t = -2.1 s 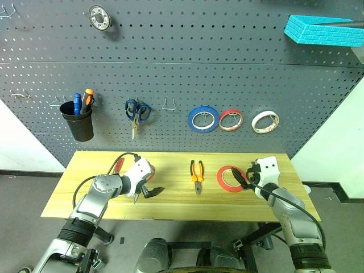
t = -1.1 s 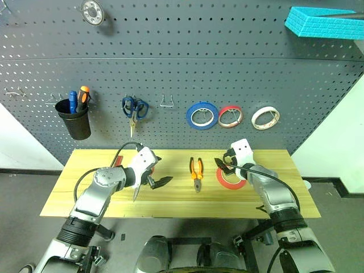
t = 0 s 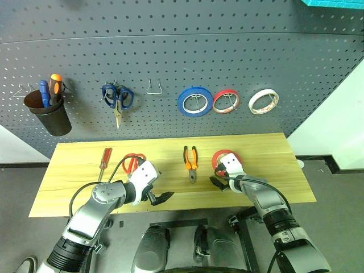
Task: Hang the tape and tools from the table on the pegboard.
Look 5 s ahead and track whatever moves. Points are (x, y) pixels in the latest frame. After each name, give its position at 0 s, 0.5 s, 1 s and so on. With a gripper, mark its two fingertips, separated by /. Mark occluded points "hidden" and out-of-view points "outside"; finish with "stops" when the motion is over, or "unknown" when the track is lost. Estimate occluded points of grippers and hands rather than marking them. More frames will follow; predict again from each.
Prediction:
large red tape roll: (227, 163) (227, 161) (225, 161) (224, 164) (230, 160) (248, 138) (253, 123) (246, 118) (239, 112) (234, 107) (230, 103)
left gripper: (161, 173)/(174, 192) (160, 175)/(174, 194) (159, 174)/(173, 194) (159, 170)/(174, 189) (162, 158)/(178, 177) (161, 150)/(177, 170) (159, 148)/(176, 168) (158, 146)/(176, 166) (157, 145)/(175, 164) stops
right gripper: (209, 177)/(223, 165) (207, 174)/(220, 162) (209, 171)/(218, 163) (214, 171)/(217, 167) (219, 169)/(224, 165) (233, 149)/(241, 145) (236, 133)/(246, 130) (229, 126)/(239, 123) (222, 119)/(231, 116) (216, 114)/(225, 111) (211, 109)/(220, 107)

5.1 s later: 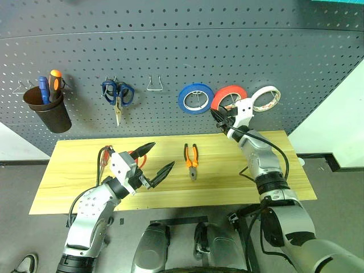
large red tape roll: (229, 102) (229, 101) (230, 101) (232, 100) (233, 100) (233, 100) (230, 99) (231, 95) (233, 91) stops
left gripper: (156, 143)/(175, 161) (155, 142)/(174, 160) (155, 142)/(174, 160) (152, 143)/(172, 161) (148, 150)/(168, 166) (145, 156)/(166, 172) (145, 154)/(166, 170) (145, 158)/(166, 173) (144, 162)/(167, 177) stops
right gripper: (210, 109)/(218, 106) (209, 116)/(222, 112) (207, 126)/(227, 119) (206, 147)/(226, 140) (196, 158)/(219, 152) (186, 162)/(212, 157) (185, 164)/(209, 159) (185, 163)/(208, 159) (186, 161)/(207, 157) (186, 161)/(203, 158) (188, 162)/(198, 159)

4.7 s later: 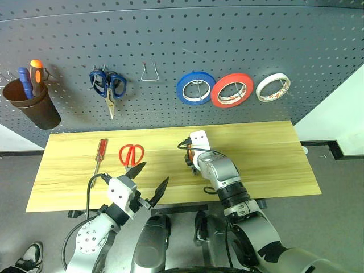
large red tape roll: (232, 90) (230, 89) (231, 88) (230, 88) (229, 90) (230, 97) (235, 99) stops
orange and black pliers: (192, 155) (191, 155) (186, 155) (193, 154) (188, 127) (152, 71) (148, 54) (151, 49) (149, 44) stops
left gripper: (146, 162)/(169, 177) (146, 164)/(169, 178) (144, 157)/(168, 171) (139, 149)/(162, 162) (133, 142)/(156, 152) (119, 133)/(145, 139) (111, 130)/(140, 136) stops
right gripper: (187, 162)/(200, 159) (189, 161)/(196, 159) (185, 162)/(192, 160) (190, 162)/(200, 158) (181, 139)/(197, 128) (144, 89)/(164, 76) (142, 68)/(161, 60) (145, 62)/(162, 56) (143, 58)/(160, 53) stops

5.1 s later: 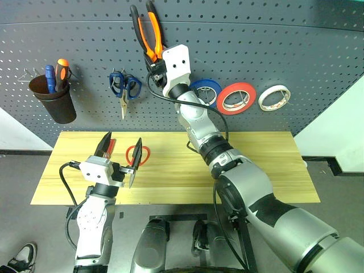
orange and black pliers: (151, 43) (150, 43) (149, 43) (151, 53) (153, 61) (161, 64) (164, 62) (163, 65) (166, 71) (166, 73) (165, 75)
left gripper: (111, 131)/(140, 137) (105, 127)/(138, 134) (104, 129)/(137, 136) (105, 127)/(138, 134) (105, 126)/(138, 132) (107, 123)/(139, 130) (111, 119)/(142, 127) (118, 144)/(143, 151) (119, 152)/(148, 157) (114, 170)/(140, 174) (119, 169)/(145, 172)
right gripper: (145, 56)/(161, 52) (144, 56)/(160, 52) (143, 56)/(159, 52) (143, 63)/(162, 58) (137, 63)/(166, 53) (160, 80)/(186, 69) (167, 104)/(192, 93) (196, 151)/(219, 139) (202, 162)/(221, 148) (206, 172)/(224, 158) (195, 175)/(211, 156)

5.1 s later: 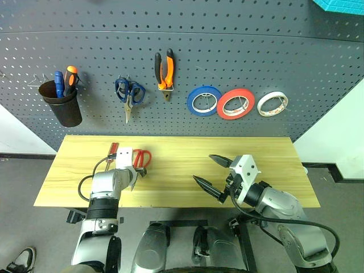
large red tape roll: (235, 104) (235, 104) (235, 104) (235, 104) (233, 105) (230, 104) (232, 104) (233, 104) (238, 105) (246, 107) (245, 108)
orange and black pliers: (165, 75) (165, 75) (165, 75) (165, 76) (163, 77) (159, 78) (161, 77) (161, 77) (166, 77) (175, 76) (176, 77)
red-handled scissors: (138, 165) (138, 165) (138, 165) (138, 166) (138, 167) (139, 168) (147, 164) (148, 146) (140, 124) (122, 103) (125, 100)
left gripper: (121, 168)/(146, 171) (124, 169)/(148, 172) (122, 167)/(146, 170) (125, 169)/(148, 173) (128, 172)/(145, 175) (135, 176)/(141, 177) (141, 172)/(147, 174) (141, 154)/(147, 156) (133, 129)/(139, 131) (116, 109)/(125, 112) (119, 106)/(128, 109)
right gripper: (193, 175)/(209, 155) (192, 176)/(208, 156) (193, 177)/(210, 158) (193, 176)/(210, 157) (193, 177)/(210, 157) (193, 176)/(210, 157) (193, 177)/(210, 157) (193, 175)/(209, 155) (191, 168)/(208, 149) (188, 152)/(208, 133) (190, 139)/(212, 119)

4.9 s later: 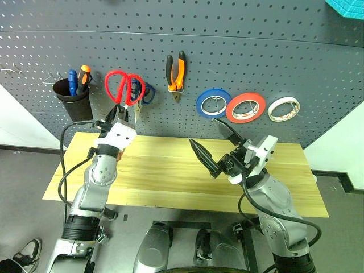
large red tape roll: (246, 108) (244, 109) (244, 109) (244, 109) (244, 109) (244, 109) (244, 109) (242, 110) (239, 105) (236, 100) (233, 96)
orange and black pliers: (176, 77) (176, 78) (176, 79) (176, 79) (176, 79) (176, 79) (176, 79) (175, 80) (169, 75) (162, 70) (156, 65)
red-handled scissors: (123, 99) (132, 104) (133, 104) (133, 104) (135, 104) (139, 102) (140, 102) (138, 101) (132, 99) (125, 97) (118, 94)
left gripper: (117, 105)/(126, 108) (126, 110)/(134, 113) (128, 110)/(134, 113) (128, 110)/(134, 113) (130, 109)/(138, 112) (132, 107)/(143, 111) (121, 128)/(141, 139) (93, 156)/(116, 160) stops
right gripper: (189, 138)/(212, 118) (190, 141)/(213, 120) (191, 142)/(213, 122) (191, 143)/(213, 123) (191, 144)/(213, 124) (191, 144)/(213, 126) (189, 147)/(211, 127) (189, 152)/(210, 133) (193, 158)/(214, 138) (197, 164)/(219, 143) (202, 170)/(224, 148)

